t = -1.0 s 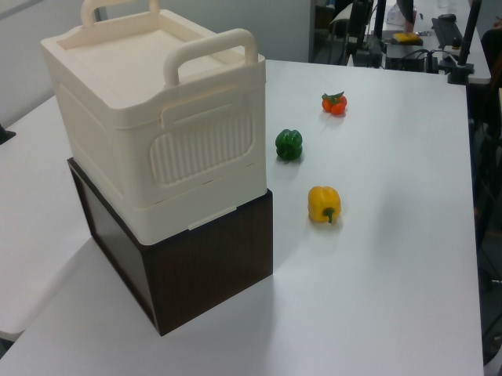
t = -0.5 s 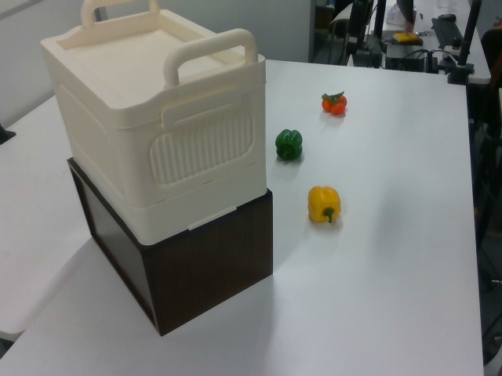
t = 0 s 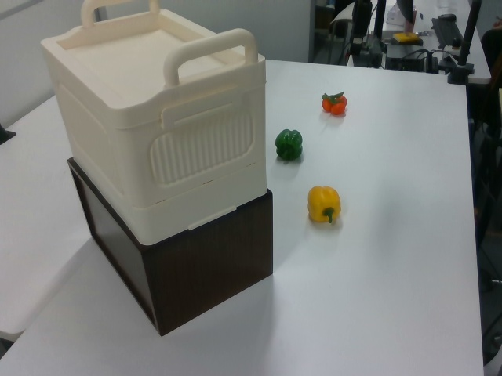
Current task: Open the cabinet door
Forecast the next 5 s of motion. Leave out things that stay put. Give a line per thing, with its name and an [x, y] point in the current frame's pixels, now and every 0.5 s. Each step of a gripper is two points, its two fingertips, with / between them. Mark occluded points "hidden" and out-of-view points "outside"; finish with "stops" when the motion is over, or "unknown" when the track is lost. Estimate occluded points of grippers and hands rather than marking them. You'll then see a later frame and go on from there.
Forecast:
cream cabinet door: hidden hidden hidden hidden hidden hidden hidden [225, 98] [235, 91] [242, 81] [242, 73]
gripper: [356, 44]/[355, 55] [342, 59]/[357, 69] [320, 85]/[330, 91] [288, 97]/[295, 102] [265, 105]/[272, 111] [252, 113]/[258, 120] [253, 115]/[256, 118] [264, 110]/[268, 113] [287, 99]/[290, 101] [305, 83]/[307, 85] [306, 65]/[308, 67]

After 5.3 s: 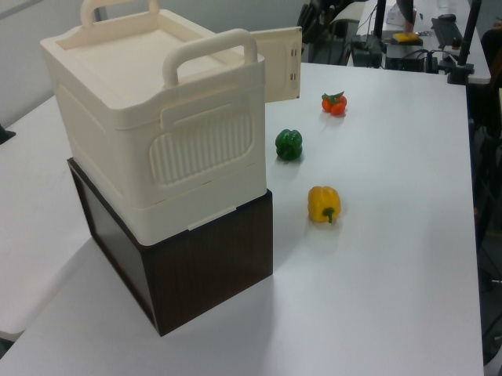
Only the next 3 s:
gripper: [296, 56]/[297, 58] [306, 50]/[308, 53] [307, 49]/[309, 52] [297, 47]/[297, 50] [291, 37]/[290, 40] [336, 33]/[337, 41] [370, 33]/[372, 37]

